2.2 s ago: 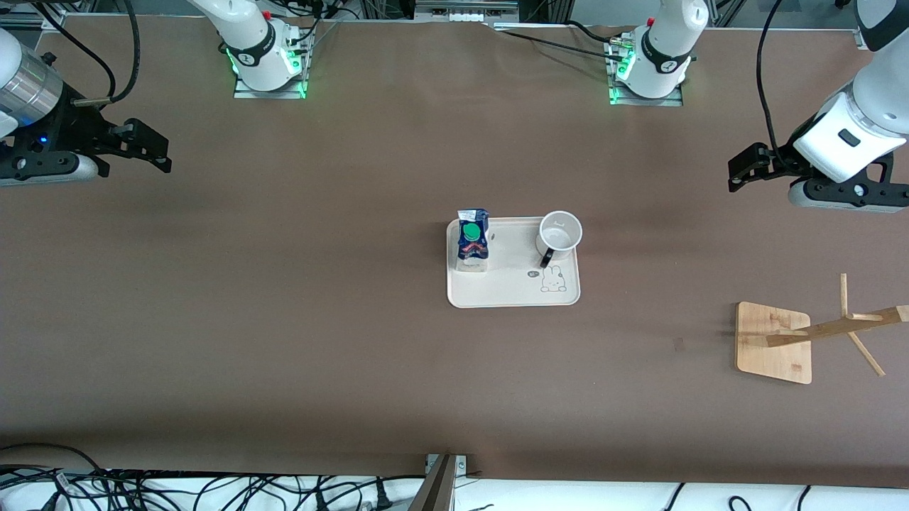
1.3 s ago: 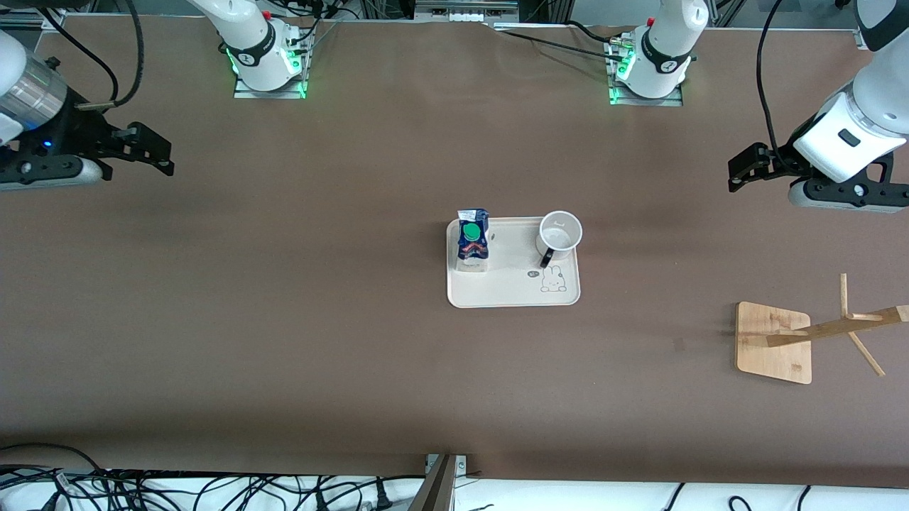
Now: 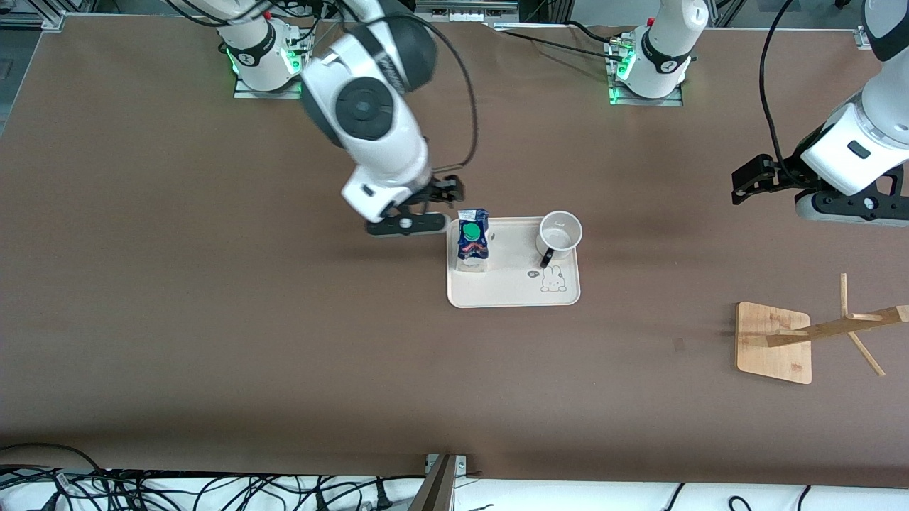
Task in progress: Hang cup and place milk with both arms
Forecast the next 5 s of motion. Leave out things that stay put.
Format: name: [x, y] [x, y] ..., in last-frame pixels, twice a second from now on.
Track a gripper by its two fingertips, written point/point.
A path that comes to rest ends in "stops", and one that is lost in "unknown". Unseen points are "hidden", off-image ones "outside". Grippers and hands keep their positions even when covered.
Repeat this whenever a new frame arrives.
blue and white milk carton: [473, 240] [473, 240] [472, 241] [469, 244] [438, 249] [362, 256] [286, 264] [252, 261] [247, 255] stops
white smiley mug: [558, 236] [558, 236] [558, 236] [558, 236] [558, 236] [558, 236] [558, 236] [558, 236] [558, 236] [556, 234] [645, 251]
robot's left gripper: [736, 199]/[794, 204] [738, 201]/[795, 205] [736, 202]/[793, 206] [735, 202]/[792, 206] [734, 202]/[792, 206] [705, 205]/[761, 212] [565, 206]/[612, 218] [523, 216]/[562, 226] [527, 223]/[552, 228] [533, 229]/[535, 229] [594, 262]/[596, 262]
robot's right gripper: [403, 207]/[449, 204] [446, 211]/[489, 212] [448, 222]/[490, 223] [457, 231]/[481, 232] [459, 232]/[470, 233] [383, 255]/[394, 254] [274, 265]/[286, 262] [230, 257]/[242, 254] [224, 251]/[243, 247] [212, 254]/[245, 246] [207, 255]/[244, 247]

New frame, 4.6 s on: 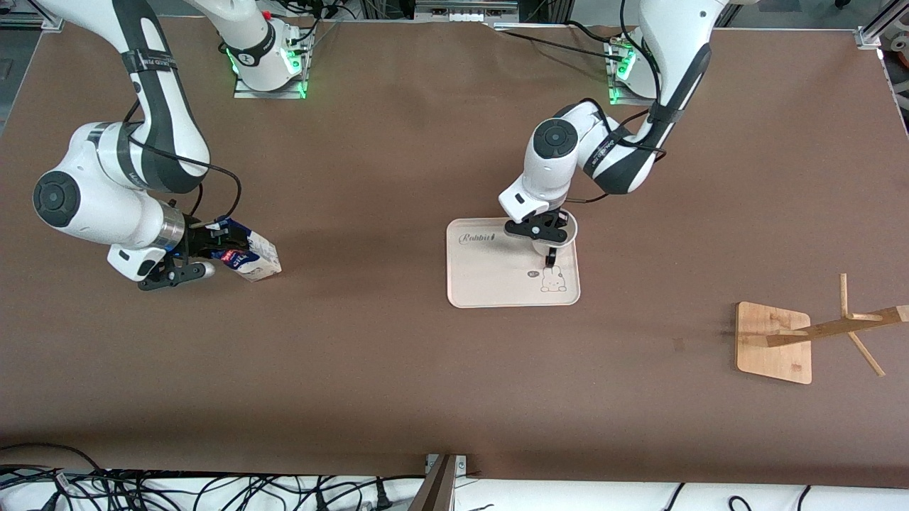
white smiley mug: [555, 234] [657, 254] [758, 273] [814, 288] [837, 295] [841, 301] [835, 311] [834, 328] [835, 330] [833, 325] [832, 321]
robot's left gripper: [533, 230]/[535, 231] [614, 263]/[617, 263] [743, 266]/[745, 266] [793, 274]/[796, 274] [819, 288]/[822, 288] [818, 286]/[840, 287] [793, 237]/[851, 245] [739, 222]/[800, 231] [762, 197]/[822, 202] stops
robot's right gripper: [211, 254]/[245, 246] [207, 254]/[244, 247] [211, 253]/[243, 248] [202, 258]/[242, 253] [178, 269]/[222, 262] [109, 218]/[162, 210] [85, 201]/[142, 192] [82, 200]/[140, 191] [88, 191]/[145, 181] stops

